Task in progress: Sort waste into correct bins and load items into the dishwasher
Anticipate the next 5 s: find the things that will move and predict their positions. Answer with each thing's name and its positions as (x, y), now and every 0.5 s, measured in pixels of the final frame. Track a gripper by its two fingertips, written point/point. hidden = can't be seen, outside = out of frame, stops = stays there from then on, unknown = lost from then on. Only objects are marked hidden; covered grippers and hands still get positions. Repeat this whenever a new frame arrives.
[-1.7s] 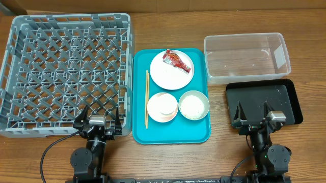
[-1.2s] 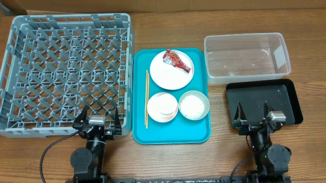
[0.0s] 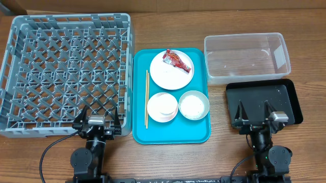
crumpled white napkin: (170, 71) (170, 71) (170, 71) (170, 71) (170, 71) (170, 71) (168, 70) (191, 68) (231, 64) (249, 62) (251, 62)
robot's left gripper: (88, 106)/(116, 108) (79, 105)/(109, 105) (87, 100)/(114, 99) stops
robot's right gripper: (240, 101)/(265, 102) (244, 91)/(270, 94) (224, 68)/(249, 68) (183, 66)/(197, 59) (169, 73)/(182, 67) (164, 75)/(173, 70) (172, 74)/(172, 74) (203, 42)/(203, 42) (222, 50)/(238, 50) (183, 63)/(196, 58) (184, 73)/(193, 70)

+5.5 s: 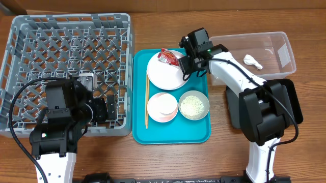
crumpled white napkin: (253, 62) hidden hidden hidden (253, 62) hidden hidden hidden (268, 58) stops
red wrapper: (171, 59) (188, 44) (206, 28) (222, 35) (231, 59) hidden hidden hidden (248, 55) stops
clear plastic bin: (252, 57) (252, 57) (252, 57) (252, 57) (252, 57) (253, 57) (262, 56) (270, 55) stops
robot's right gripper: (181, 67)/(192, 63) (176, 70)/(183, 68) (191, 61)/(191, 61) (232, 47)/(245, 48) (205, 52)/(205, 52) (209, 62)/(209, 62) (225, 60)/(225, 60) (218, 86)/(228, 87) (191, 104)/(200, 104) (183, 114)/(191, 113) (184, 117)/(190, 116)

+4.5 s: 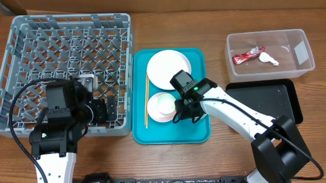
light grey bowl: (194, 105) (197, 107) (200, 108) (216, 100) (235, 89) (253, 82) (258, 84) (260, 76) (263, 77) (264, 80) (262, 88)
white rice: hidden hidden (199, 109) hidden hidden hidden (264, 104) (259, 103) stops
robot's right gripper: (183, 114)/(191, 113) (184, 117)/(190, 116) (189, 113)/(189, 113) (201, 96)/(201, 96) (234, 78)/(234, 78) (251, 74)/(251, 74) (260, 78)/(260, 78) (267, 71)/(267, 71) (267, 74)/(267, 74) (271, 71)/(271, 71) (266, 84)/(266, 84)

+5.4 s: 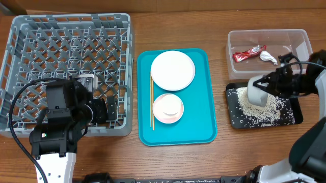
light grey bowl: (258, 91) (222, 82) (184, 74) (166, 68) stops
black tray: (264, 103) (264, 103) (264, 103) (264, 103) (264, 103) (264, 103) (263, 102) (263, 99) (262, 97) stops
robot's right gripper: (253, 85)/(253, 85) (193, 70)/(193, 70) (169, 74)/(173, 71) (218, 68)/(219, 68) (255, 84)/(255, 84) (258, 85)/(258, 85) (259, 85)/(259, 85) (259, 80)/(259, 80) (256, 90)/(256, 90) (221, 99)/(221, 99) (227, 99)/(229, 99)

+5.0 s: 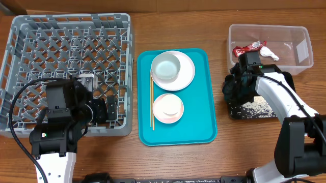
white cup: (171, 105) (171, 105) (171, 105) (171, 105) (170, 105) (167, 105) (167, 105) (169, 108) (184, 70) (190, 57) (193, 60)
robot's left gripper: (89, 102)/(116, 101) (89, 102)/(116, 101) (89, 102)/(116, 101) (91, 100)/(117, 96) (113, 100)/(136, 99) (121, 99)/(144, 101) (121, 99)/(144, 101) (121, 99)/(144, 101) (134, 87)/(149, 89) (165, 59)/(168, 63) (174, 62)/(174, 71)
robot's right gripper: (227, 99)/(228, 99) (223, 100)/(223, 100) (222, 100)/(226, 101) (194, 94)/(202, 93) (183, 102)/(193, 101) (180, 107)/(189, 106) (173, 104)/(182, 103) (178, 107)/(179, 107) (201, 71)/(201, 72) (199, 58)/(199, 58) (196, 60)/(196, 60)

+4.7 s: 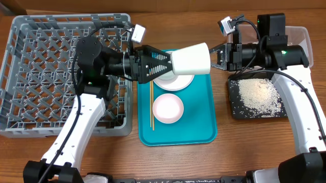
white cup: (191, 59) (194, 60) (188, 59) (183, 58) (179, 59) (146, 67) (113, 76) (87, 88) (80, 99) (86, 102) (86, 102)
robot's left gripper: (172, 58)/(172, 67) (180, 64)/(179, 73) (182, 60)/(183, 67) (186, 55)/(189, 61) (186, 55)/(189, 61) (169, 54)/(176, 58) (112, 67)/(129, 66) (64, 89)/(82, 82) (71, 101)/(88, 94) (72, 104)/(96, 95) (73, 80)/(100, 72)
robot's right gripper: (197, 60)/(197, 60) (196, 59)/(196, 59) (194, 59)/(194, 59) (194, 58)/(194, 58) (194, 58)/(194, 58) (212, 69)/(215, 69) (233, 80)/(240, 81) (234, 80)/(250, 82) (233, 80)/(250, 82) (233, 80)/(250, 82) (229, 78)/(252, 81)

